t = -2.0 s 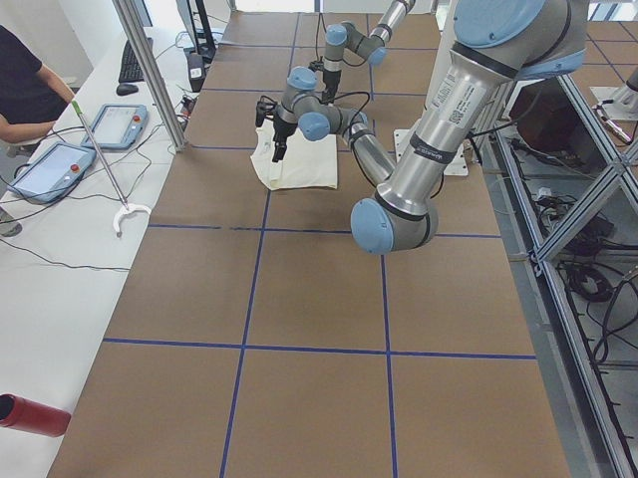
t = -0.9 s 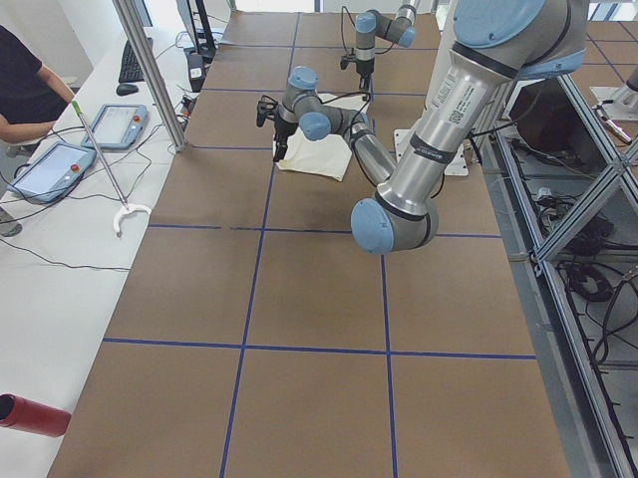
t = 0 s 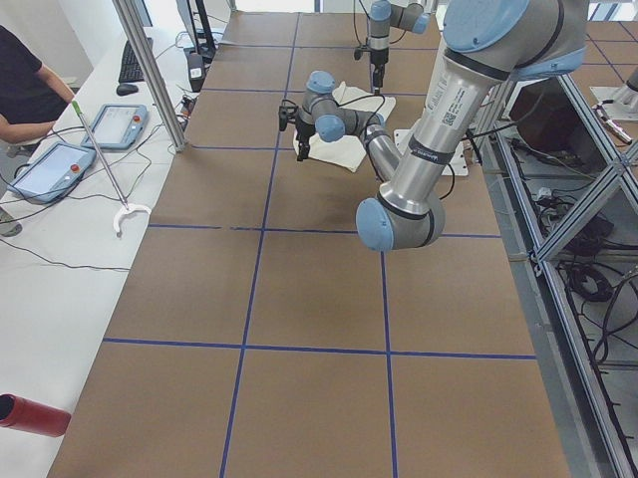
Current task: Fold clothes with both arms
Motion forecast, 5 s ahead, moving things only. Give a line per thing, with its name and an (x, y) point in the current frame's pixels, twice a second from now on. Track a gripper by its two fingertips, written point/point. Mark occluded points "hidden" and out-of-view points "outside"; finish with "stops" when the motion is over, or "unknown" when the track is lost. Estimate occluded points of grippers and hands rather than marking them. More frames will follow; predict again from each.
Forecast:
cream cloth garment: (342, 126) (342, 126) (341, 126) (341, 126) (340, 126) (333, 129) (319, 137) (305, 145) (299, 147) (294, 149) (292, 150)
robot's left gripper: (298, 161)/(298, 142) (341, 163)/(336, 146) (355, 171)/(348, 156) (359, 173)/(353, 160) (354, 168)/(352, 165) (336, 165)/(336, 164) (291, 168)/(291, 167) (250, 164)/(250, 164) (236, 163)/(236, 163) (233, 165)/(233, 162) (234, 164)/(236, 146)
robot's right gripper: (378, 95)/(381, 89) (355, 88)/(361, 83) (353, 88)/(358, 83) (352, 88)/(358, 83) (351, 87)/(357, 82) (349, 87)/(355, 82) (348, 86)/(354, 82) (348, 86)/(354, 82) (348, 87)/(354, 83) (348, 88)/(353, 83) (343, 95)/(349, 88)

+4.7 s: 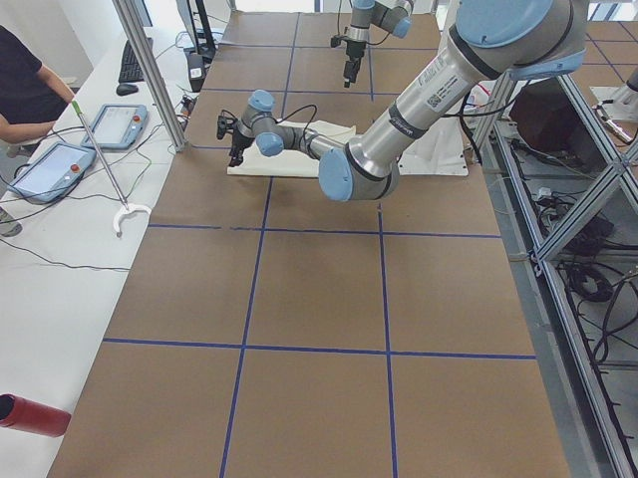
robot's left gripper: (232, 166)/(232, 157) (238, 164)/(242, 146) (251, 164)/(257, 145) (255, 165)/(261, 146) (258, 167)/(263, 148) (259, 166)/(264, 147) (259, 166)/(264, 148) (261, 166)/(266, 147) (262, 165)/(267, 146) stops
robot's right gripper: (347, 89)/(353, 84) (340, 100)/(346, 92) (339, 119)/(342, 107) (342, 132)/(343, 118) (343, 138)/(343, 122) (346, 136)/(346, 120) (345, 134)/(344, 118) (344, 129)/(343, 112) (342, 119)/(342, 102) (323, 114)/(323, 98) (303, 113)/(303, 99)

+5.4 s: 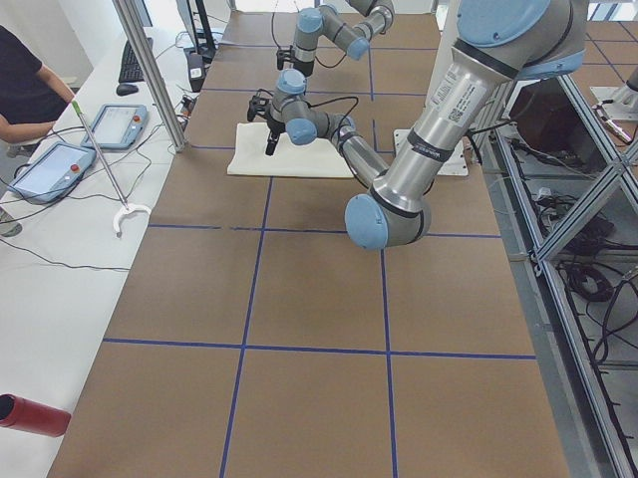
robot's left gripper: (268, 154)/(274, 135) (270, 151)/(276, 131) (295, 154)/(299, 134) (329, 168)/(326, 148) (350, 170)/(345, 155) (356, 174)/(352, 162) (354, 178)/(350, 166) (353, 177)/(351, 168) (351, 174)/(351, 172) (352, 167)/(351, 167) (353, 161)/(353, 160)
robot's right gripper: (300, 106)/(299, 93) (299, 103)/(298, 89) (309, 99)/(308, 86) (320, 97)/(320, 85) (324, 99)/(324, 87) (324, 99)/(324, 87) (324, 99)/(324, 87) (324, 99)/(324, 87) (324, 98)/(324, 86) (327, 100)/(327, 88) (340, 113)/(347, 103)

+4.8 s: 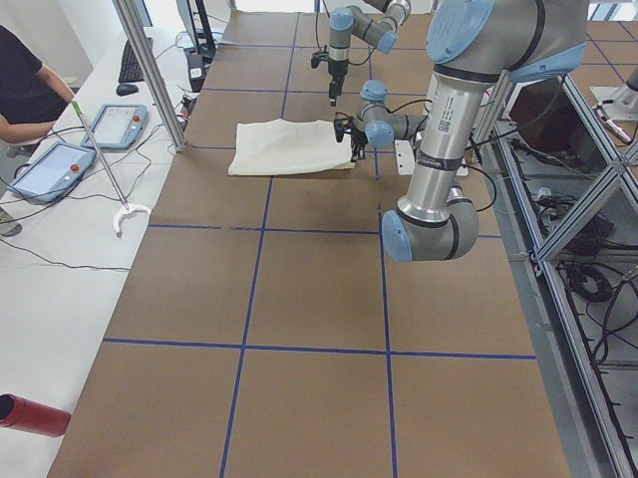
cream cloth garment: (293, 147) (293, 147) (293, 147) (293, 147) (293, 147) (293, 147) (293, 147) (293, 147) (293, 147) (293, 146) (311, 145)
robot's left gripper: (353, 162)/(353, 161) (353, 161)/(353, 161) (353, 161)/(353, 161) (353, 161)/(353, 160) (353, 160)/(353, 160) (353, 160)/(353, 159) (352, 160)/(352, 160) (352, 160)/(352, 160) (352, 160)/(352, 159) (353, 158)/(353, 158) (364, 152)/(364, 151)
robot's right gripper: (334, 107)/(339, 97) (346, 122)/(356, 113) (346, 129)/(358, 120) (343, 132)/(355, 123) (343, 134)/(355, 125) (344, 134)/(357, 125) (345, 134)/(356, 126) (347, 133)/(352, 129) (347, 131)/(348, 131) (346, 130)/(346, 129) (362, 122)/(363, 121)

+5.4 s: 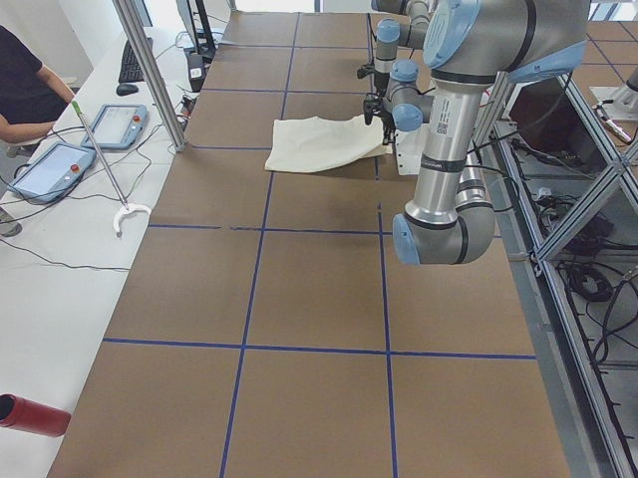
cream cloth garment: (326, 143) (328, 143) (321, 144) (307, 146) (298, 147) (292, 147) stops
robot's left gripper: (384, 145)/(384, 144) (391, 140)/(391, 140) (354, 132)/(354, 131) (318, 134)/(318, 134) (297, 136)/(297, 136) (283, 144)/(283, 143) (256, 168)/(257, 161) (263, 159)/(268, 143) (291, 164)/(295, 142) (305, 158)/(309, 136) (310, 155)/(313, 134)
robot's right gripper: (380, 118)/(380, 118) (372, 115)/(373, 114) (342, 109)/(343, 109) (311, 110)/(312, 110) (285, 115)/(286, 114) (269, 119)/(270, 119) (255, 115)/(266, 111) (251, 107)/(265, 100) (254, 95)/(266, 87) (255, 88)/(266, 79) (254, 86)/(266, 77)

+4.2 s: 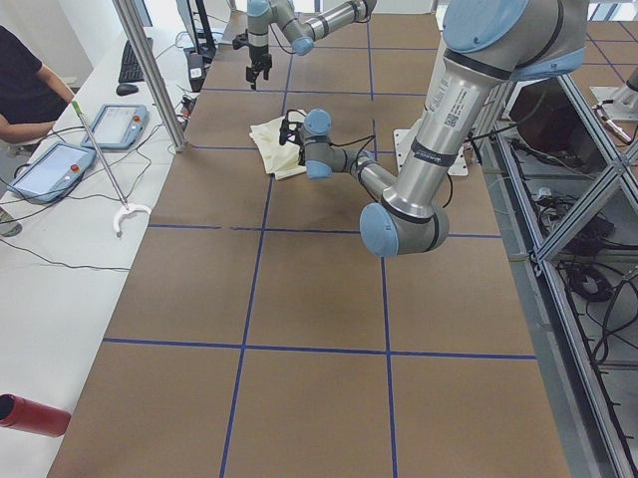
robot's left gripper: (300, 160)/(304, 138) (307, 157)/(310, 135) (314, 154)/(317, 133) (327, 151)/(330, 130) (340, 148)/(344, 125) (300, 164)/(308, 142) (232, 207)/(248, 188) (181, 263)/(211, 247) (217, 327)/(244, 300) (229, 347)/(249, 316) (236, 349)/(254, 316)
robot's right gripper: (255, 90)/(266, 81) (254, 87)/(266, 78) (254, 85)/(265, 76) (252, 82)/(263, 73) (252, 78)/(263, 69) (259, 64)/(267, 54) (276, 40)/(279, 29) (297, 13)/(296, 4) (306, 1)/outside stops

